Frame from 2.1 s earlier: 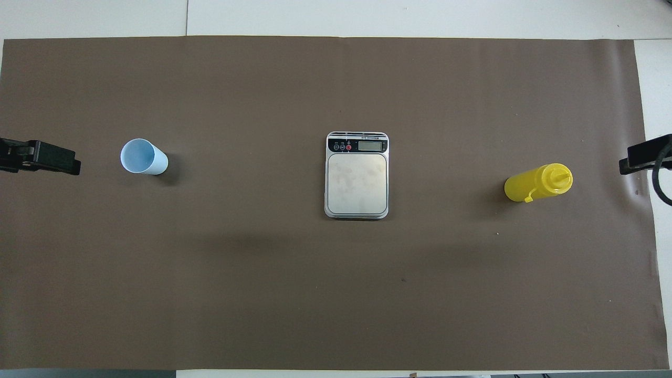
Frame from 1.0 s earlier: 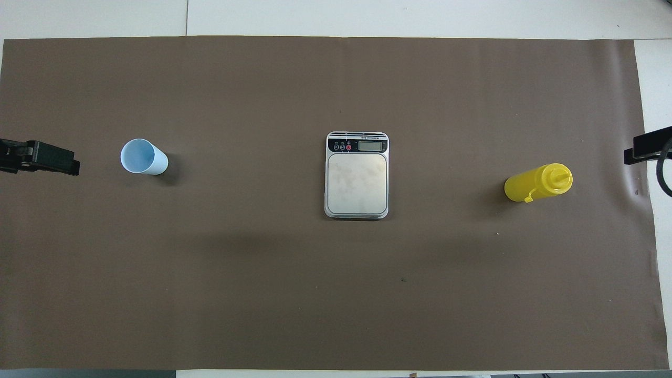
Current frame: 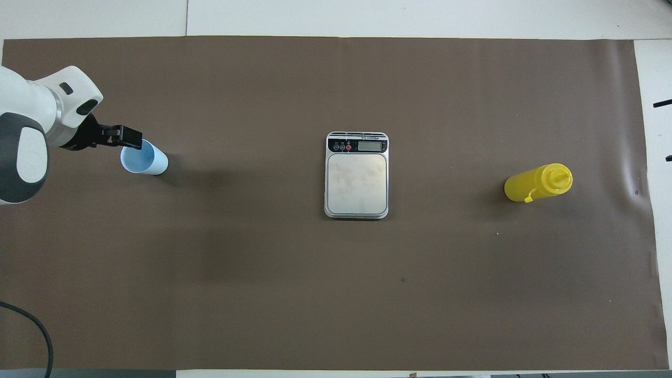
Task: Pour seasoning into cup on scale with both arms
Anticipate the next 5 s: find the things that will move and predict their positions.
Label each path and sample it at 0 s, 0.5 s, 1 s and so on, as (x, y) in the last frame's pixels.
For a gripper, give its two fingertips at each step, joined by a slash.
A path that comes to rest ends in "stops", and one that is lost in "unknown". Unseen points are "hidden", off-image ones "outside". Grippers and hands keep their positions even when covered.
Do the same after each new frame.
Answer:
light blue cup: (144, 158) (144, 158) (147, 157) (193, 153) (292, 153) (346, 172) (352, 173) stops
yellow squeeze bottle: (539, 183) (539, 183) (539, 183) (535, 181) (527, 177) (530, 183) (532, 189) (532, 189) (532, 189) (531, 183) (515, 159)
robot's left gripper: (136, 142)/(93, 141) (131, 159)/(96, 159) (128, 160)/(125, 161) (173, 147)/(171, 147) (276, 156)/(274, 157) (329, 174)/(327, 174) (340, 174)/(333, 176) (348, 165)/(309, 176) (266, 161)/(222, 169) (176, 150)/(129, 155) (99, 160)/(45, 163)
robot's right gripper: (670, 155)/(658, 105) (621, 166)/(617, 124) (587, 183)/(583, 144) (549, 187)/(546, 150) (536, 190)/(532, 153) (535, 198)/(531, 160) (531, 205)/(527, 167) (524, 206)/(521, 168) (518, 209)/(517, 172) (510, 203)/(509, 178) (501, 178)/(500, 153)

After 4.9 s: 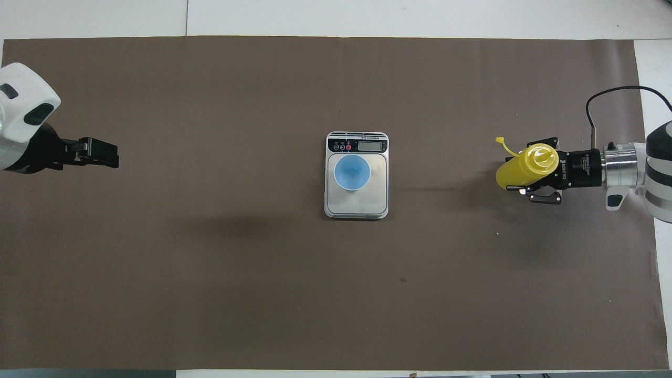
yellow squeeze bottle: (527, 167) (470, 129) (428, 116) (407, 129) (406, 132) (404, 136) (403, 137) (410, 125) (405, 125) stops
robot's left gripper: (111, 160)/(58, 162) (73, 165)/(16, 168) (74, 167)/(16, 170) (68, 168)/(10, 171) (63, 167)/(5, 171) (57, 167)/outside stops
robot's right gripper: (506, 186)/(505, 160) (466, 155)/(469, 129) (433, 140)/(437, 113) (421, 146)/(420, 119) (434, 138)/(430, 111) (429, 142)/(420, 116) (435, 133)/(423, 110) (438, 120)/(424, 97) (429, 120)/(414, 98) stops

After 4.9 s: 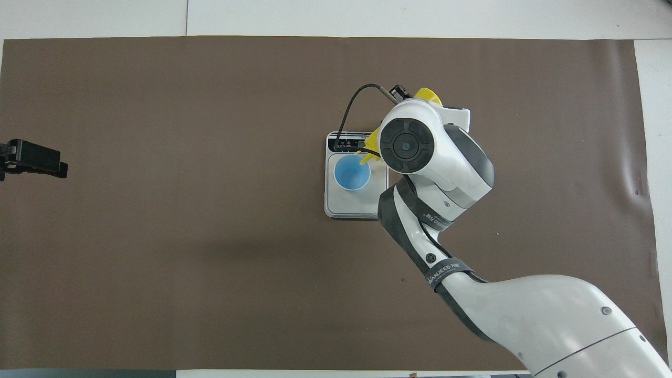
yellow squeeze bottle: (401, 125) (406, 117) (417, 110) (473, 96) (535, 111) (559, 152) (546, 170) (537, 174) (532, 175) stops
robot's right gripper: (427, 119)/(409, 98) (433, 113)/(416, 91) (448, 104)/(434, 78) (483, 101)/(477, 71) (532, 127)/(534, 96) (531, 176)/(536, 150) (516, 189)/(522, 165) (512, 188)/(520, 165) (506, 189)/(514, 166) (506, 189)/(515, 159) (542, 192)/(546, 151)

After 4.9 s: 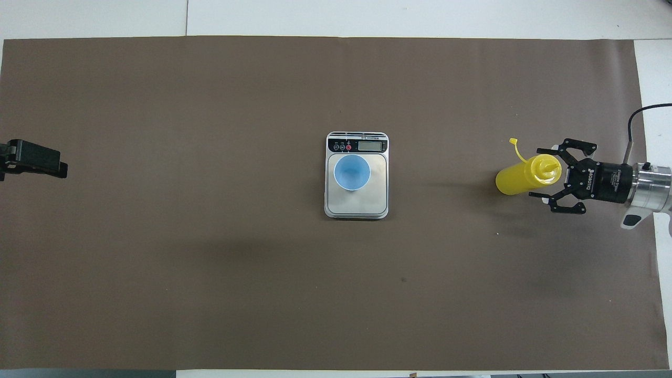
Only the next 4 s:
robot's right gripper: (529, 191)/(537, 151) (620, 194)/(614, 144) (632, 180)/(606, 133) outside/(622, 169) (664, 183)/(604, 177) (664, 179)/(604, 174) (667, 173)/(606, 169) stops

